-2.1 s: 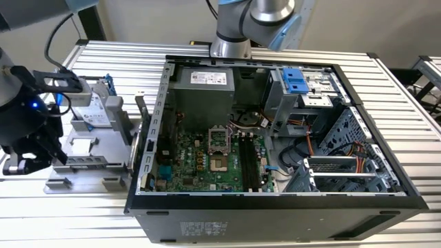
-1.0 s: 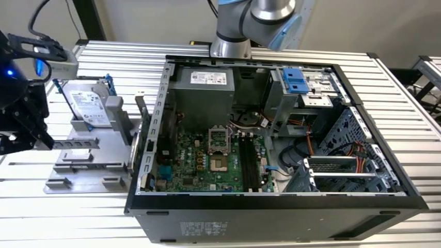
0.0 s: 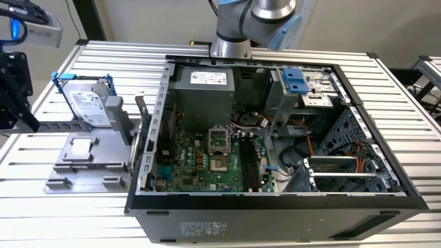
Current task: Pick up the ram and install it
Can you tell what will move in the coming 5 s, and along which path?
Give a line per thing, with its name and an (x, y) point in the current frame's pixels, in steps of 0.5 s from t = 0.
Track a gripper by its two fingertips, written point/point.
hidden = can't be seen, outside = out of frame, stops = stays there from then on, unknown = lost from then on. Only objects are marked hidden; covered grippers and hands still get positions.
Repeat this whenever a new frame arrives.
black RAM stick: (47, 127) (44, 123) (41, 119) (38, 116) (40, 114) (48, 114) (56, 114) (64, 115) (73, 115) (85, 115) (95, 116)
gripper: (32, 127)/(32, 127) (23, 117)/(23, 117) (22, 115)/(22, 115) (22, 115)/(22, 115) (26, 115)/(26, 115) (35, 115)/(35, 115) (44, 115)/(44, 115) (54, 116)/(54, 116) (64, 116)/(64, 116) (75, 116)/(75, 116) (86, 116)/(86, 116)

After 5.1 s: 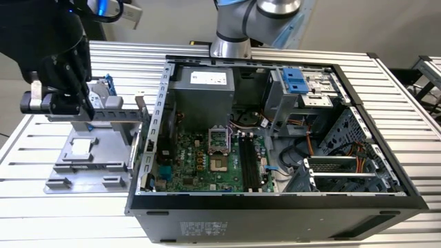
black RAM stick: (96, 116) (107, 116) (118, 116) (128, 116) (138, 116) (148, 116) (157, 116) (165, 116) (171, 116) (176, 116) (181, 116)
gripper: (89, 116)/(89, 116) (100, 116)/(100, 116) (111, 116)/(111, 116) (121, 116)/(121, 116) (131, 116)/(131, 116) (141, 117)/(141, 117) (150, 117)/(150, 117) (159, 117)/(159, 117) (164, 117)/(164, 117) (168, 117)/(168, 117) (173, 117)/(173, 117)

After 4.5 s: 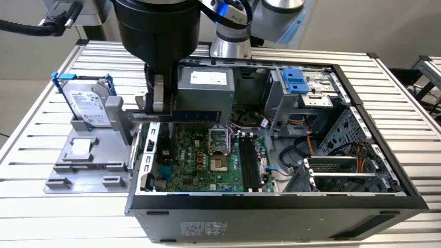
black RAM stick: (176, 116) (181, 116) (186, 116) (193, 116) (203, 116) (212, 116) (222, 116) (230, 116) (240, 116) (249, 116) (261, 116)
gripper: (168, 117)/(168, 117) (173, 117)/(173, 117) (179, 117)/(179, 117) (187, 117)/(187, 117) (195, 117)/(195, 117) (204, 118)/(204, 118) (214, 118)/(214, 118) (224, 118)/(224, 118) (234, 118)/(234, 118) (243, 118)/(243, 118) (253, 118)/(253, 118)

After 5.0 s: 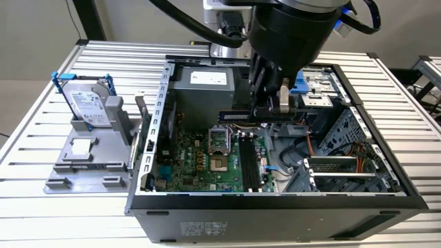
black RAM stick: (261, 116) (270, 116) (279, 116) (288, 116) (294, 116) (295, 116) (294, 114) (293, 110) (290, 104) (288, 97) (287, 93)
gripper: (253, 118)/(253, 118) (263, 118)/(263, 118) (273, 118)/(273, 118) (281, 119)/(281, 119) (286, 119)/(286, 119) (287, 119)/(287, 119) (286, 118)/(286, 118) (285, 112)/(285, 112) (282, 106)/(282, 106) (280, 99)/(280, 99) (279, 95)/(279, 95)

